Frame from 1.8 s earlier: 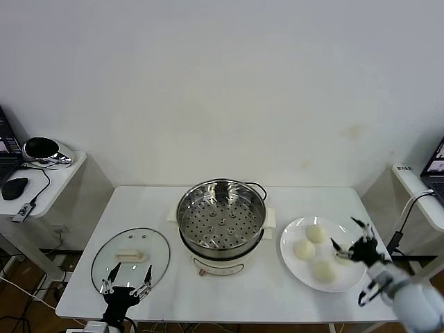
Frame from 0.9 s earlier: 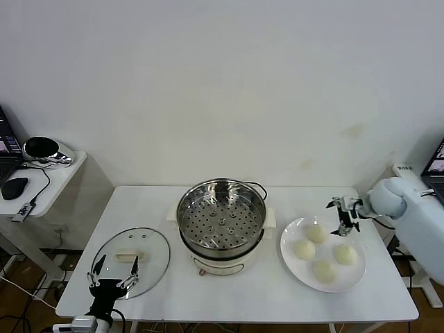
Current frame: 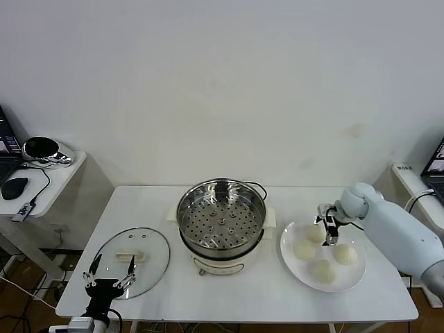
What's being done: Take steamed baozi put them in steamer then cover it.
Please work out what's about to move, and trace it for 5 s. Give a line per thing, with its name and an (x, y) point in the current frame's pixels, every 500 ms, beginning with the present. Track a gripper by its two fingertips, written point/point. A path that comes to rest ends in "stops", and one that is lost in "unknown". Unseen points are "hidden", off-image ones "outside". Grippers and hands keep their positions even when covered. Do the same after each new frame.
white baozi: (317, 234) (316, 232) (316, 222) (307, 190) (266, 189) (225, 189) (217, 197) (217, 201) stops
robot's left gripper: (102, 255)/(134, 256) (102, 256)/(134, 257) (105, 254)/(137, 256) (104, 251)/(135, 253) (96, 248)/(129, 250) (93, 249)/(126, 250) (92, 249)/(125, 250) (93, 249)/(126, 249) (94, 245)/(127, 246) (92, 241)/(125, 242) (90, 242)/(124, 242)
robot's right gripper: (318, 224)/(323, 246) (318, 227)/(321, 242) (320, 212)/(324, 227) (296, 165)/(303, 181) (233, 167)/(245, 181) (212, 186)/(228, 194) (213, 197)/(229, 203) (211, 190)/(234, 199) (241, 166)/(260, 186) (310, 196)/(322, 222) (323, 224)/(332, 250)

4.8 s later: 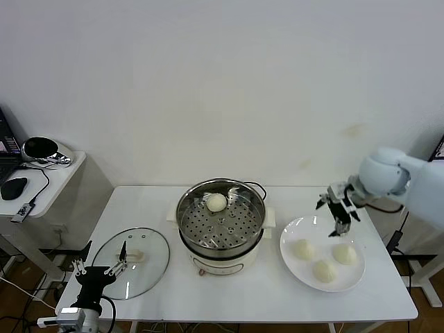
white baozi: (304, 250) (304, 250) (304, 250) (303, 249) (305, 236) (290, 203) (242, 190) (210, 206) (201, 215) (196, 221) (196, 221)
robot's right gripper: (322, 216)/(332, 242) (317, 232)/(325, 257) (306, 237)/(313, 261) (304, 241)/(309, 259) (310, 232)/(314, 247) (292, 183)/(295, 200) (235, 184)/(238, 202) (207, 205)/(209, 222) (198, 211)/(200, 231) (225, 187)/(230, 211) (295, 194)/(305, 219)

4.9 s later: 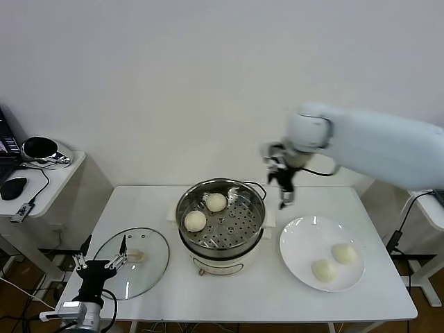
white baozi: (325, 271) (325, 271) (325, 271) (325, 271) (325, 265) (324, 237) (303, 205) (260, 193) (230, 216) (218, 228) (218, 231)
robot's left gripper: (92, 236)/(125, 236) (91, 240)/(124, 240) (87, 243)/(121, 243) (84, 245)/(118, 244) (84, 244)/(118, 243) (86, 242)/(120, 242) (87, 239)/(121, 239) (80, 239)/(114, 238) (75, 240)/(110, 239) stops
robot's right gripper: (282, 188)/(291, 213) (327, 229)/(338, 255) (333, 255)/(344, 282) (326, 258)/(335, 284) (324, 259)/(331, 281) (328, 242)/(334, 261) (306, 185)/(312, 204) (246, 187)/(258, 205) (216, 214)/(234, 224) (211, 230)/(231, 235) (210, 218)/(237, 225)

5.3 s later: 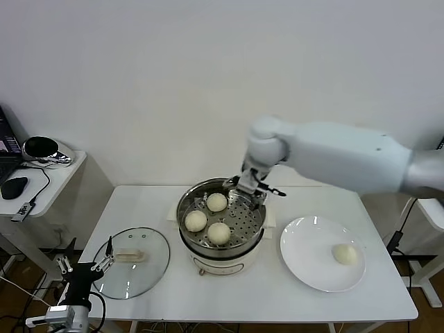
white baozi: (345, 254) (345, 254) (345, 254) (345, 254) (345, 254) (343, 253) (336, 227) (287, 195) (257, 191) (245, 207) (240, 214)
robot's left gripper: (76, 239)/(111, 237) (82, 236)/(116, 236) (83, 238)/(117, 238) (81, 240)/(115, 239) (81, 240)/(115, 240) (80, 240)/(115, 239) (83, 238)/(117, 237) (86, 236)/(120, 236) (81, 236)/(116, 236) stops
robot's right gripper: (232, 197)/(257, 211) (296, 196)/(310, 220) (333, 223)/(342, 249) (349, 238)/(355, 264) (348, 241)/(354, 265) (345, 245)/(349, 263) (340, 225)/(344, 242) (293, 176)/(296, 195) (247, 188)/(249, 206) (244, 203)/(246, 220) (245, 203)/(246, 225)

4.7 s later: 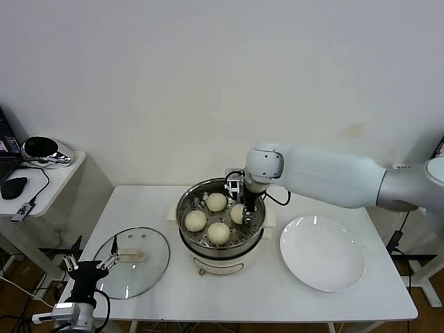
robot's left gripper: (82, 237)/(116, 236) (84, 236)/(118, 235) (86, 235)/(120, 235) (91, 239)/(124, 239) (89, 247)/(122, 251) (94, 258)/(112, 273) (112, 244)/(119, 261) (122, 236)/(126, 253) (122, 241)/(125, 259) (128, 240)/(130, 257) (128, 232)/(131, 249)
robot's right gripper: (245, 205)/(246, 223) (247, 197)/(247, 221) (255, 185)/(252, 211) (264, 170)/(248, 192) (306, 182)/(280, 194) (377, 227)/(344, 227) (404, 250)/(369, 245) (414, 258)/(377, 251) (415, 260)/(378, 253) (414, 262)/(377, 255) (410, 262)/(373, 255)

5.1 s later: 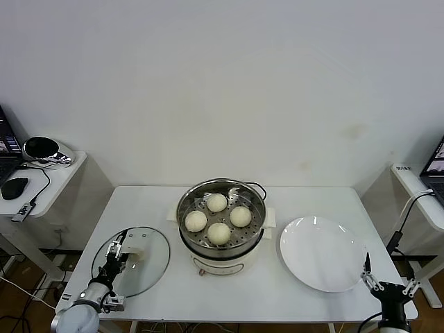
glass lid with cream handle: (130, 262) (130, 259) (132, 243) (134, 226) (135, 209) (182, 197) (205, 203) (219, 210) (221, 214) stops
robot's left gripper: (128, 231)/(131, 248) (129, 235)/(131, 244) (125, 236)/(125, 237) (105, 221)/(106, 222) (121, 189)/(122, 190) (175, 173)/(175, 174) (202, 176)/(202, 178) (217, 182)/(217, 184) (221, 188)/(221, 189) (223, 190)/(224, 192) (219, 188)/(221, 196)
robot's right gripper: (410, 262)/(373, 255) (407, 261)/(371, 255) (403, 258)/(367, 253) (394, 256)/(359, 252) (383, 253)/(348, 252) (376, 253)/(342, 253) (372, 255)/(339, 255) (371, 256)/(338, 256) stops

